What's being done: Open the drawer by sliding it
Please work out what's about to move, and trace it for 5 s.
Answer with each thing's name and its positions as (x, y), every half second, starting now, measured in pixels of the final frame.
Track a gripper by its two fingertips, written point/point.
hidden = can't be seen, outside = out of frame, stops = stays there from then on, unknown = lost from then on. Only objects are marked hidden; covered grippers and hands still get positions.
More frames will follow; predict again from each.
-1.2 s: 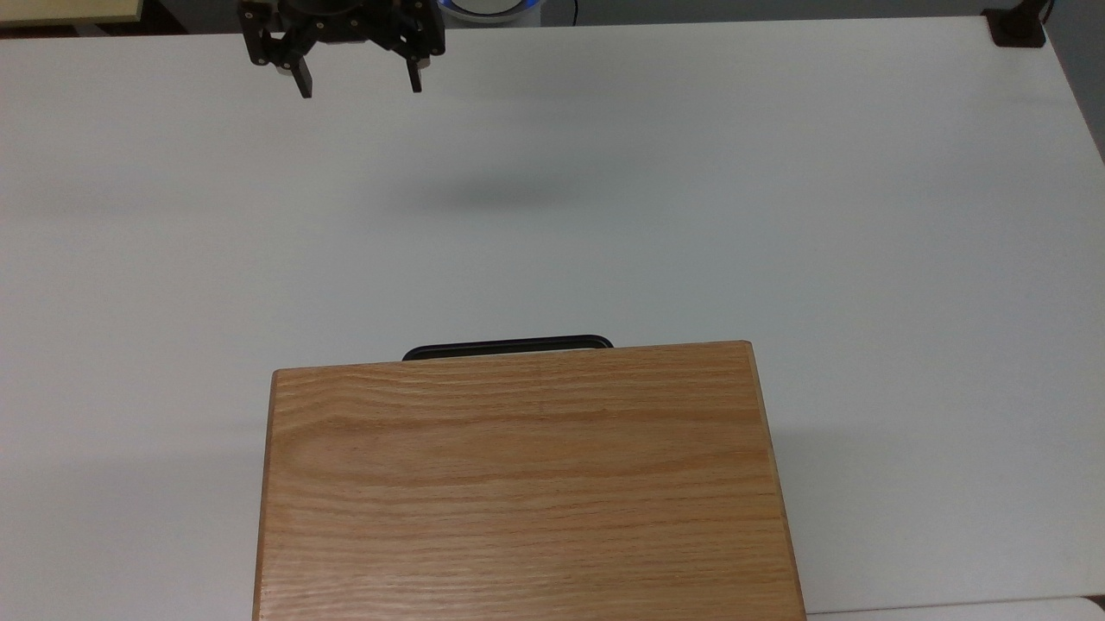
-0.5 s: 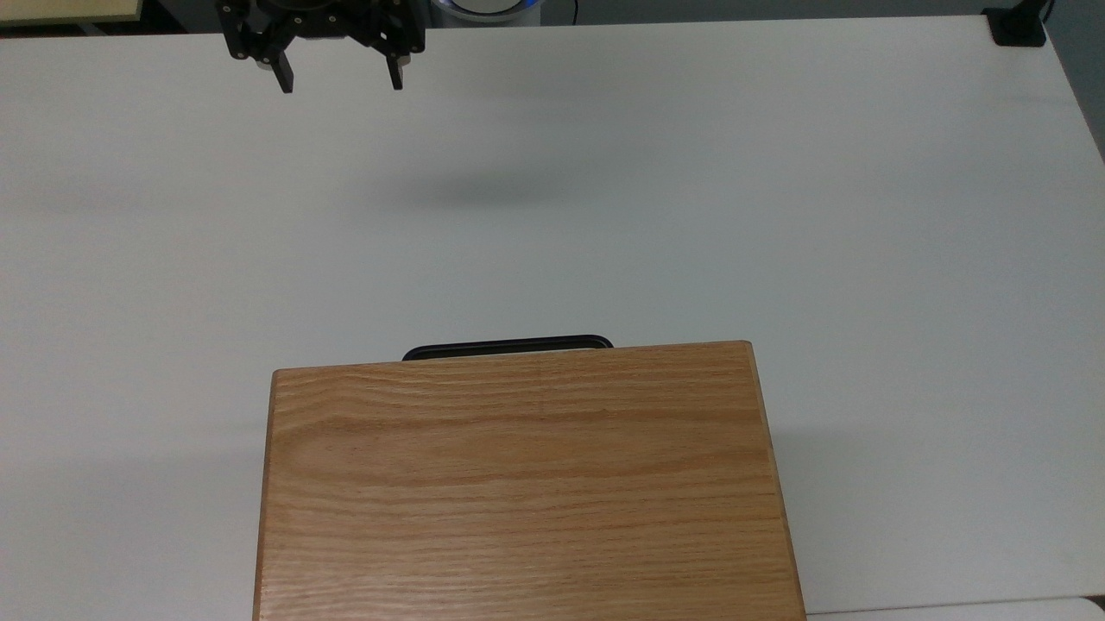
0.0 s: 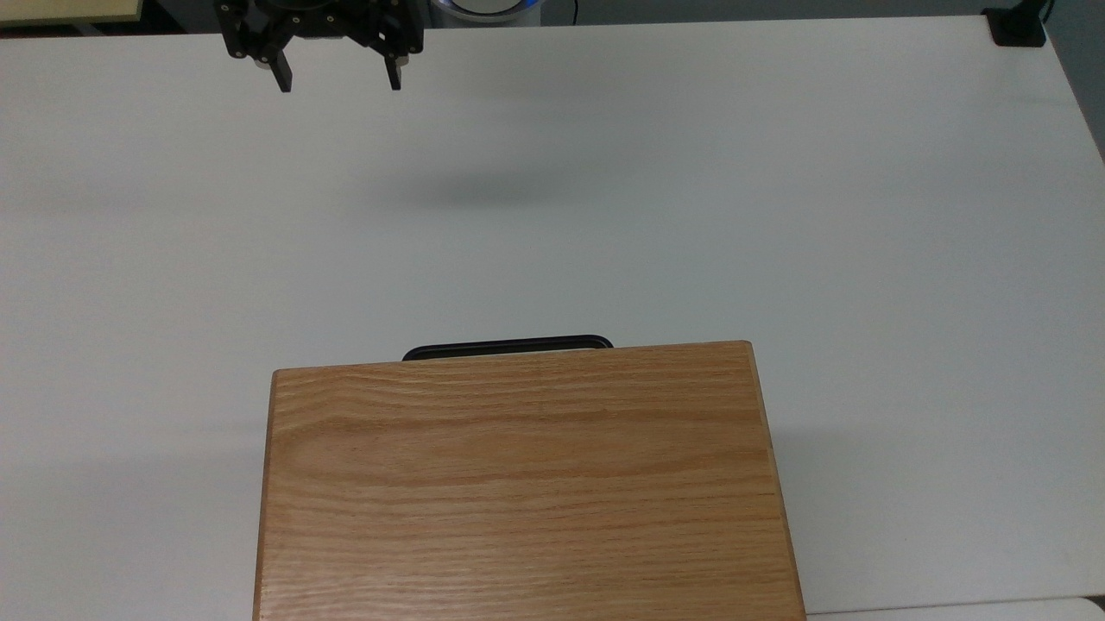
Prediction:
wooden drawer with black handle: (523, 507) (523, 507) (523, 507) (523, 507) (523, 506) (523, 503) (521, 482) (516, 415) (509, 324) (502, 268) (501, 242)
gripper: (296, 86)/(394, 84) (325, 88)/(410, 113) (429, 134)/(460, 185) (480, 242)/(495, 283) (491, 327)/(502, 358) (473, 342)/(479, 363) (477, 342)/(479, 351) (469, 267)/(473, 275) (467, 180)/(471, 186) (452, 119)/(457, 126) (471, 64)/(510, 91)

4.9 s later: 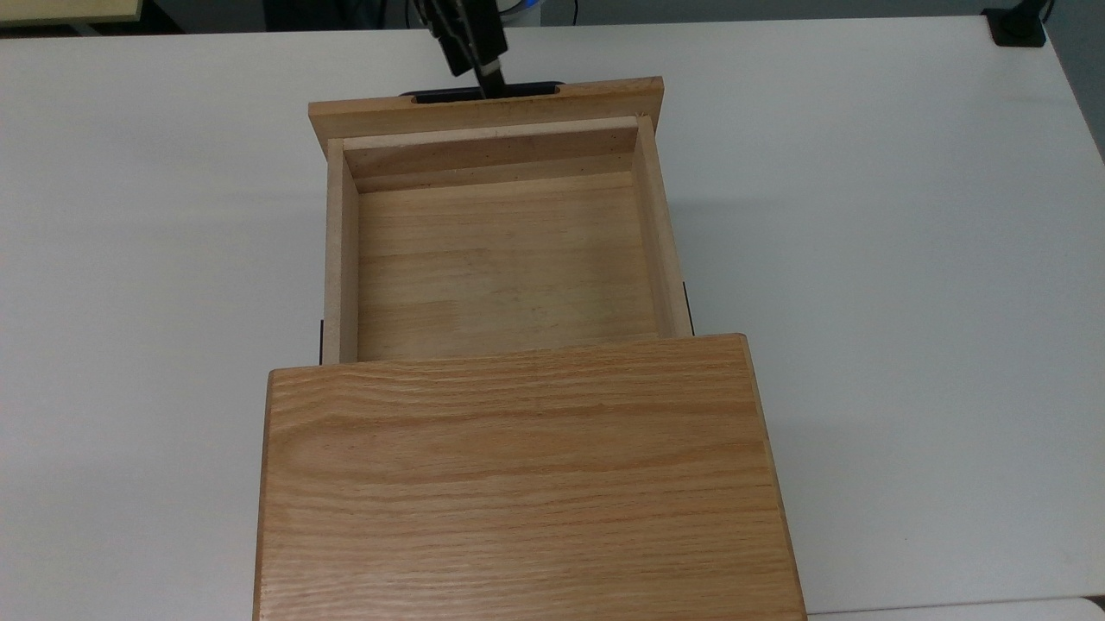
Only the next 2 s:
gripper: (465, 74)/(493, 95) (463, 30)/(526, 50) outside outside outside

